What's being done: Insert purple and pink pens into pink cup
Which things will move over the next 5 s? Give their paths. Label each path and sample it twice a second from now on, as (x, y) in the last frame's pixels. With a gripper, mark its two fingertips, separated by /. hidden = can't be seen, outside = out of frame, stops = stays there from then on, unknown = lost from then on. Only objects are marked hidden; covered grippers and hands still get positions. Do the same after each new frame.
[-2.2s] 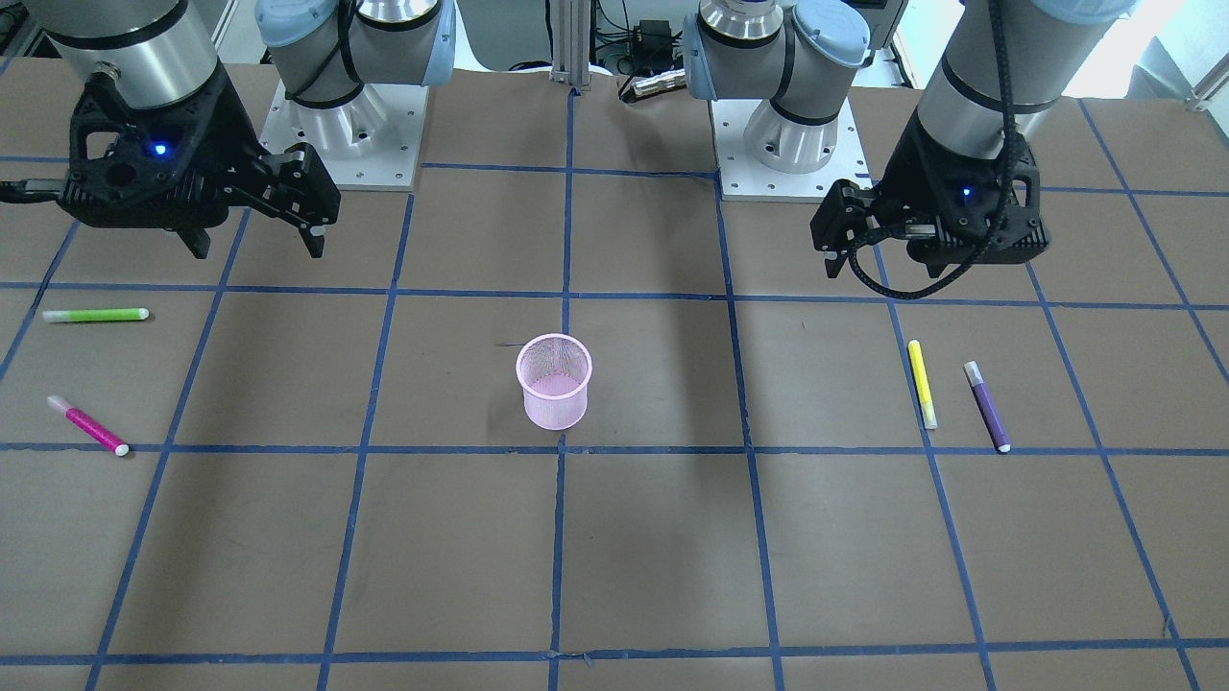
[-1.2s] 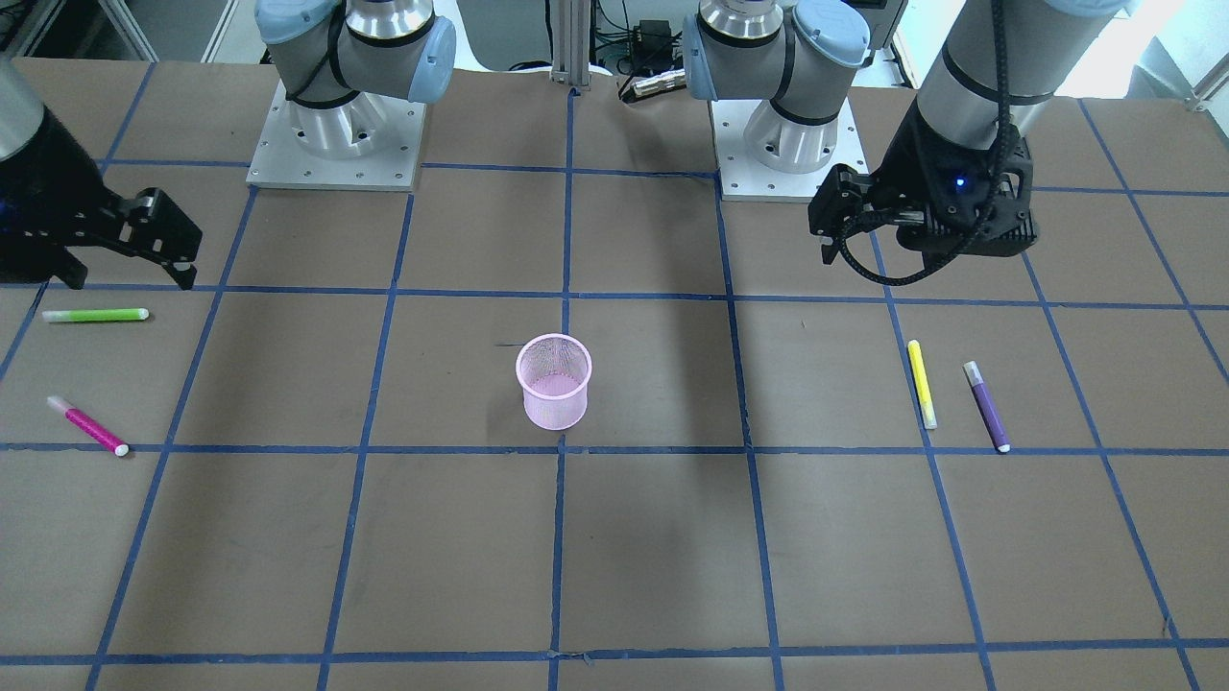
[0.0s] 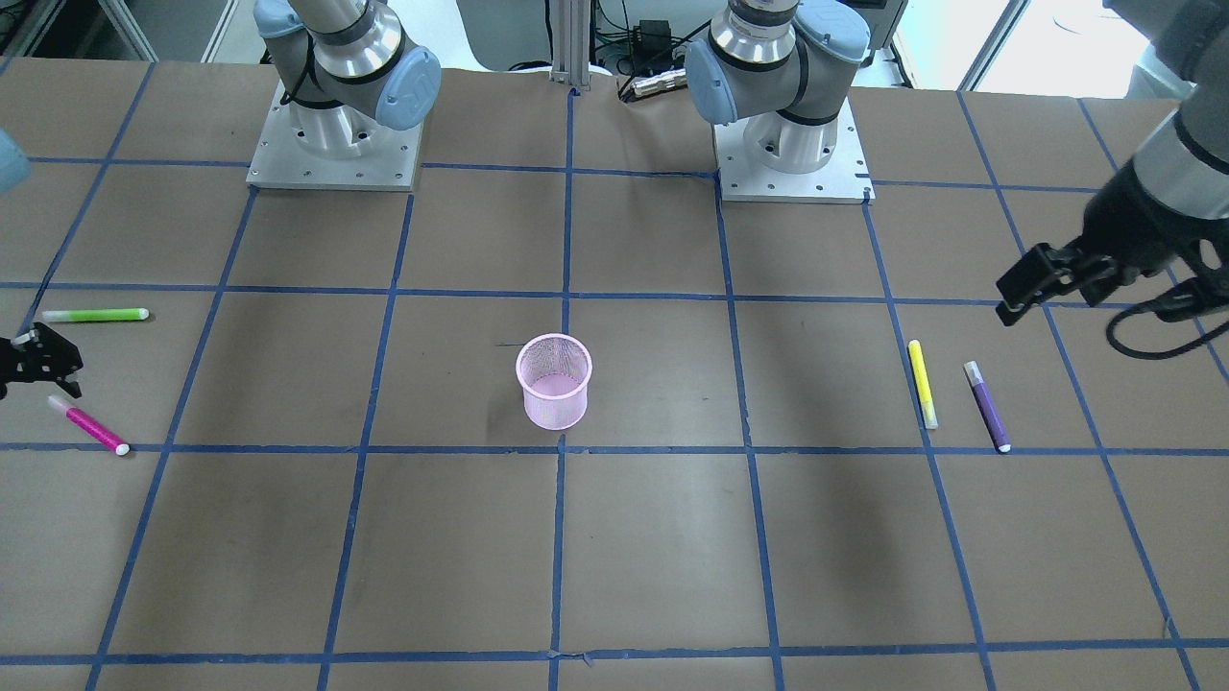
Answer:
pink pen: (88, 424) (88, 424) (88, 424) (88, 424) (86, 425) (82, 427) (144, 423) (267, 400) (454, 352) (554, 332) (557, 343)
purple pen: (987, 407) (987, 407) (987, 407) (987, 407) (986, 406) (982, 405) (1009, 404) (1048, 394) (1090, 373) (1098, 358) (1067, 351)
robot's left gripper: (1076, 304)/(997, 320) (1113, 370)/(1044, 386) (1066, 417)/(1002, 425) (1032, 435)/(980, 440) (1012, 441)/(977, 444) (997, 443)/(983, 444) (1006, 441)/(996, 443) (1091, 440)/(1078, 442) (1142, 426)/(1126, 427) (1129, 393)/(1111, 394) (1117, 376)/(1098, 376)
robot's right gripper: (70, 392)/outside (125, 428)/(51, 471) (135, 428)/(70, 467) (131, 429)/(83, 458) (126, 435)/(92, 455) (113, 442)/(100, 449) (117, 433)/(103, 441) (301, 436)/(286, 444) (518, 358)/(503, 366) (573, 329)/(559, 337) (579, 357)/(565, 365)

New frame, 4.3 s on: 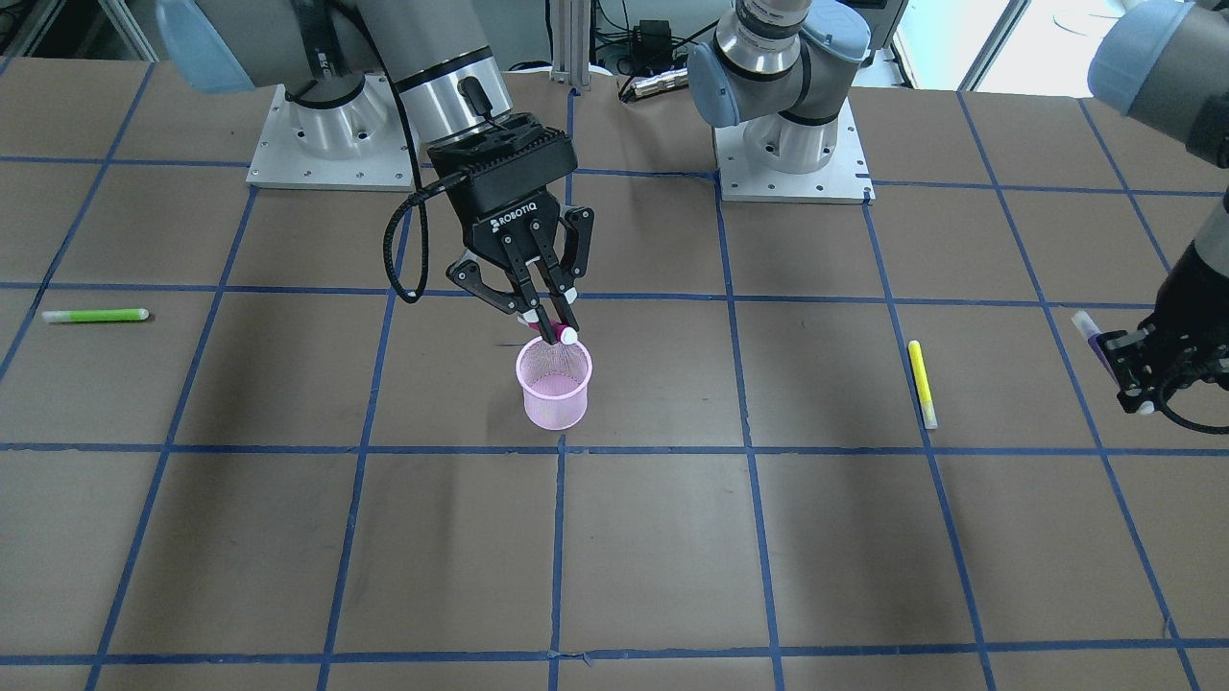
pink pen: (553, 326) (556, 338) (558, 349) (561, 361) (557, 373) stops
purple pen: (1112, 361) (1081, 354) (1051, 347) (1021, 340) (980, 347) (948, 352) (888, 365) (792, 385) (699, 389) (619, 386) (579, 388)
robot's left gripper: (1141, 407)/(1123, 408) (1120, 382)/(1102, 383) (1103, 374)/(1085, 375) (1051, 384)/(1034, 387) (1008, 389)/(993, 393) (985, 392)/(971, 397) (949, 400)/(936, 406) (846, 420)/(832, 426) (737, 421)/(723, 427) (643, 406)/(629, 412) (598, 410)/(585, 417)
robot's right gripper: (568, 330)/(553, 338) (575, 340)/(561, 347) (580, 370)/(567, 377) (578, 372)/(565, 379) (578, 380)/(565, 387) (593, 368)/(540, 397) (573, 384)/(496, 420) (464, 380)/(366, 415) (354, 333)/(246, 355) (345, 330)/(238, 349) (344, 331)/(237, 350)

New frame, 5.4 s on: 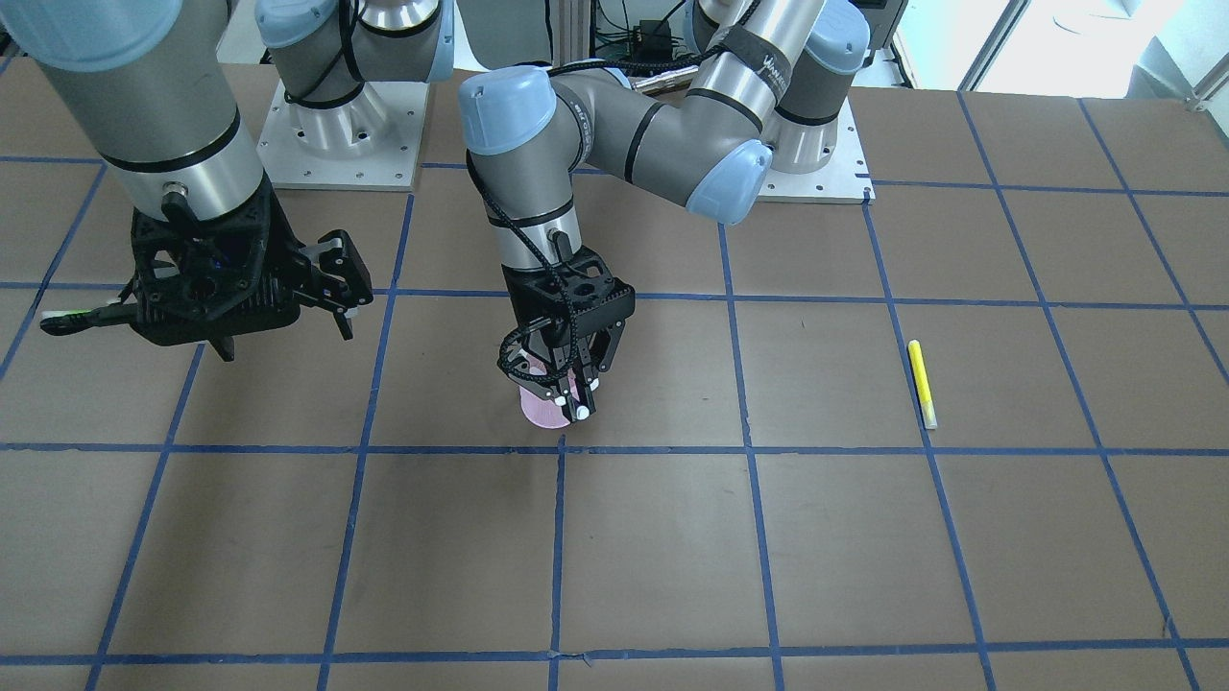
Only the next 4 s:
robot's left gripper: (586, 411)/(573, 418) (586, 408)/(574, 415) (583, 399)/(561, 411) (609, 379)/(538, 411) (714, 405)/(634, 425) (821, 367)/(738, 372) (883, 326)/(795, 314) (895, 268)/(806, 255) (897, 259)/(808, 246)
robot's right gripper: (344, 331)/(236, 351) (343, 332)/(235, 351) (340, 332)/(232, 351) (326, 334)/(216, 352) (325, 328)/(216, 341) (339, 307)/(236, 309) (330, 303)/(227, 303) (327, 297)/(222, 300) (324, 290)/(218, 297)

